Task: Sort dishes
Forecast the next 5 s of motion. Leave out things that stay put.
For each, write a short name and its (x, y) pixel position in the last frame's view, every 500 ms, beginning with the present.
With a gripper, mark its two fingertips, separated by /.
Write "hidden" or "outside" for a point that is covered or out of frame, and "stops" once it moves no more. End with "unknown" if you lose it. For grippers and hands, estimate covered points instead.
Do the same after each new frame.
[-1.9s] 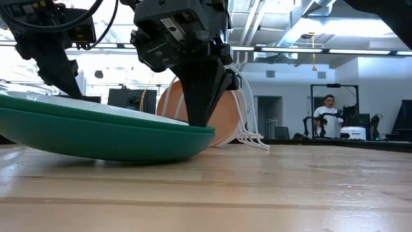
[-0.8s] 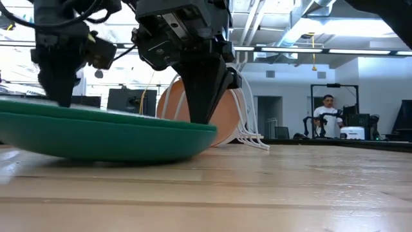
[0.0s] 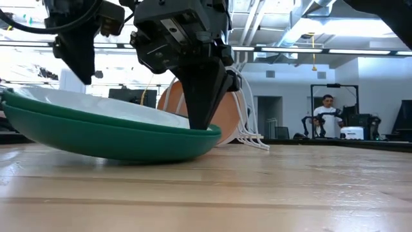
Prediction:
white plate: (111, 117) (110, 118) (109, 120) (109, 122) (108, 124) (111, 122) (113, 121) (115, 121) (111, 120) (104, 121) (103, 121)
green plate: (111, 121) (110, 122) (109, 124) (108, 126) (107, 128) (110, 125) (113, 124) (116, 124) (111, 123) (103, 124) (102, 125)
dark teal-green plate: (111, 132) (110, 134) (109, 135) (108, 137) (107, 139) (110, 136) (113, 135) (116, 135) (111, 135) (103, 136) (102, 137)
robot's left gripper: (89, 80)/(91, 73) (85, 90)/(88, 84) (86, 90)/(89, 84) (85, 89)/(88, 84) (78, 105)/(80, 102) (76, 102)/(79, 100) (80, 105)/(82, 103) (87, 104)/(87, 103) (91, 102)/(91, 101) (90, 103)/(91, 103) (66, 105)/(68, 105)

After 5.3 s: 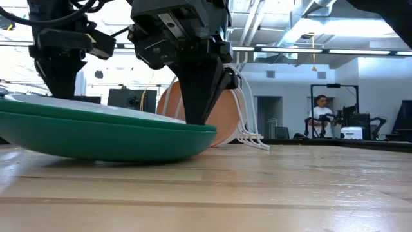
white plate: (104, 119) (103, 118) (105, 125) (113, 125) (123, 125) (134, 125) (134, 125) (135, 124) (139, 120) (144, 115) (146, 114)
green plate: (103, 124) (102, 122) (104, 129) (112, 129) (122, 128) (135, 129) (135, 129) (135, 128) (140, 123) (144, 118) (146, 117)
dark teal-green plate: (103, 136) (102, 136) (104, 142) (113, 142) (123, 142) (135, 142) (135, 142) (135, 142) (140, 137) (144, 132) (146, 132)
robot's left gripper: (69, 104)/(70, 104) (69, 102)/(68, 101) (71, 99)/(69, 98) (69, 95)/(67, 94) (72, 92)/(69, 91) (74, 109)/(71, 110) (70, 110)/(67, 110) (69, 110)/(65, 110) (69, 100)/(66, 98) (81, 72)/(76, 69) (73, 72)/(58, 71)
robot's right gripper: (193, 138)/(193, 138) (191, 139)/(191, 139) (182, 141)/(183, 141) (214, 122)/(215, 122) (223, 131)/(229, 130) (228, 119)/(234, 118) (235, 121)/(240, 119) (234, 125)/(240, 123) (232, 138)/(240, 136) (229, 142)/(242, 137) (222, 142)/(234, 138)

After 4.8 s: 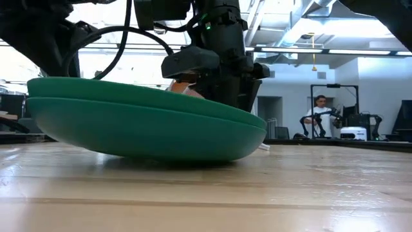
white plate: (147, 113) (145, 117) (144, 121) (144, 121) (149, 121) (153, 121) stops
green plate: (147, 115) (145, 120) (144, 125) (144, 125) (149, 125) (153, 126) stops
dark teal-green plate: (146, 130) (145, 137) (145, 144) (145, 144) (150, 145) (153, 145) stops
robot's left gripper: (76, 79)/(66, 78) (75, 82)/(55, 86) (85, 65)/(66, 74) (75, 57)/(55, 64) (77, 51)/(56, 58) (76, 50)/(54, 56) (76, 49)/(54, 56) (76, 50)/(53, 56) (80, 41)/(57, 47) (80, 36)/(56, 41) (80, 36)/(56, 42)
robot's right gripper: (226, 142)/(239, 137) (215, 143)/(227, 140) (213, 122)/(227, 120) (250, 119)/(253, 118) (258, 133)/(259, 132) (259, 127)/(259, 127) (260, 121)/(260, 121) (280, 26)/(280, 26) (277, 28)/(277, 28) (256, 45)/(256, 45) (281, 124)/(281, 124)

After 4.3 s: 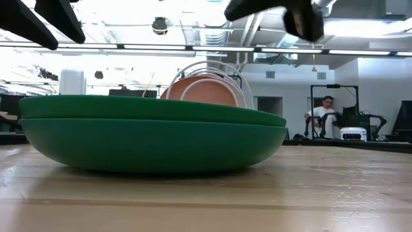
white plate: (153, 121) (153, 122) (154, 122) (156, 122) (161, 119) (174, 104) (182, 95) (177, 116) (178, 121) (178, 121) (182, 120)
green plate: (153, 126) (154, 126) (155, 127) (156, 127) (161, 123) (173, 107) (182, 99) (176, 121) (178, 127) (178, 127) (181, 127)
dark teal-green plate: (153, 145) (154, 145) (154, 145) (155, 145) (160, 141) (172, 122) (180, 115) (177, 139) (180, 146) (180, 146) (184, 147)
robot's left gripper: (80, 36)/(56, 41) (80, 36)/(56, 41) (85, 39)/(62, 44) (90, 43)/(67, 49) (88, 46)/(65, 52) (86, 63)/(59, 75) (98, 44)/(73, 57) (101, 48)/(75, 59) (100, 55)/(74, 67) (107, 109)/(83, 121) (111, 109)/(88, 120)
robot's right gripper: (225, 19)/(225, 19) (273, 101)/(273, 101) (278, 121)/(278, 121) (272, 124)/(273, 124) (269, 139)/(270, 139) (273, 149)/(274, 148) (273, 149)/(274, 149) (271, 148)/(272, 148) (272, 150)/(272, 149) (271, 149)/(271, 149) (268, 151)/(269, 151)

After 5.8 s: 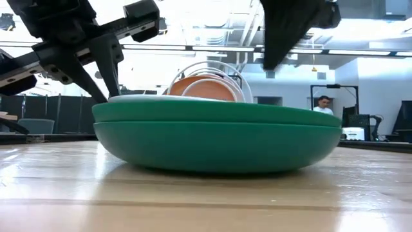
white plate: (214, 119) (207, 112) (209, 71) (209, 57) (214, 38) (216, 27) (217, 24) (218, 22) (213, 30) (216, 23) hidden
green plate: (217, 130) (210, 129) (200, 128) stops
dark teal-green plate: (218, 147) (211, 146) (200, 147) stops
robot's left gripper: (117, 111)/(116, 111) (116, 97)/(116, 97) (116, 54)/(116, 54) (120, 40)/(120, 40) (126, 24)/(126, 24) (122, 17)/(122, 17) (125, 17)/(125, 17) (126, 17)/(126, 17) (128, 13)/(123, 20) outside outside
robot's right gripper: (266, 69)/(267, 69) (283, 6)/(283, 6) outside outside (291, 29)/(298, 46) (262, 24)/(275, 60) (258, 31)/(270, 68) (263, 43)/(269, 61) (264, 56)/(265, 58) (269, 11)/(270, 13) outside

